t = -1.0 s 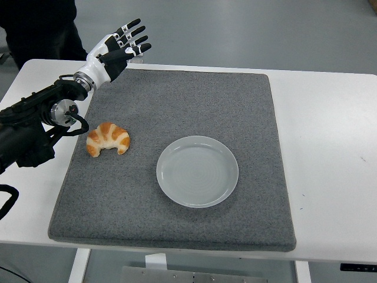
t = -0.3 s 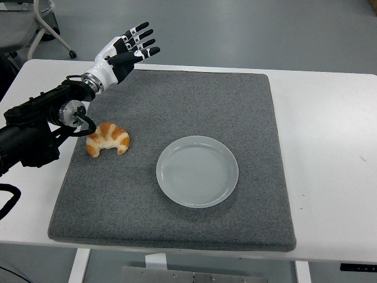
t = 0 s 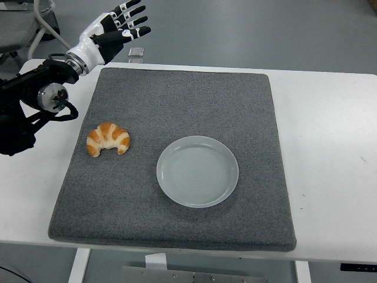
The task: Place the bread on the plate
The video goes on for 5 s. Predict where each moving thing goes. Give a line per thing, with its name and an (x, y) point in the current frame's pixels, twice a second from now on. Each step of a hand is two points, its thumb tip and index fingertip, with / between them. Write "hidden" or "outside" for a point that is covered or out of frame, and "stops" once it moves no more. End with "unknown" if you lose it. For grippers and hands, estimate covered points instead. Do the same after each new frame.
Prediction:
croissant bread: (108, 139) (108, 139) (108, 139) (108, 139) (108, 139) (108, 139) (108, 139) (108, 139) (109, 128) (92, 99) (61, 6)
white and black robot hand: (150, 29)/(140, 1) (163, 42)/(163, 1) (133, 87)/(149, 44) (101, 120)/(124, 76) (106, 143)/(126, 99) (103, 149)/(121, 106) (110, 150)/(125, 109) (116, 150)/(128, 123) (118, 136)/(128, 118) (101, 106)/(110, 88) (73, 16)/(82, 4)

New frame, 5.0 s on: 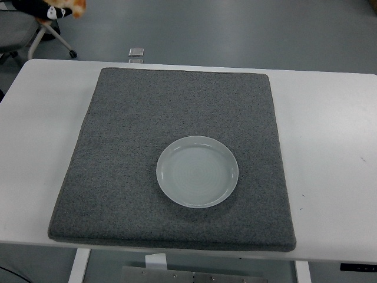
croissant bread: (60, 2) (157, 0) (191, 96) (195, 145) (200, 161) stops
white and black robot hand: (72, 11)/(81, 0) (167, 11)/(181, 0) (196, 109)/(218, 96) (199, 156)/(220, 145) (204, 171)/(222, 160) (203, 173)/(223, 159) (203, 175)/(225, 153) (206, 168)/(231, 127) (189, 93)/(197, 57) (105, 11)/(94, 0) (47, 5)/(34, 0)

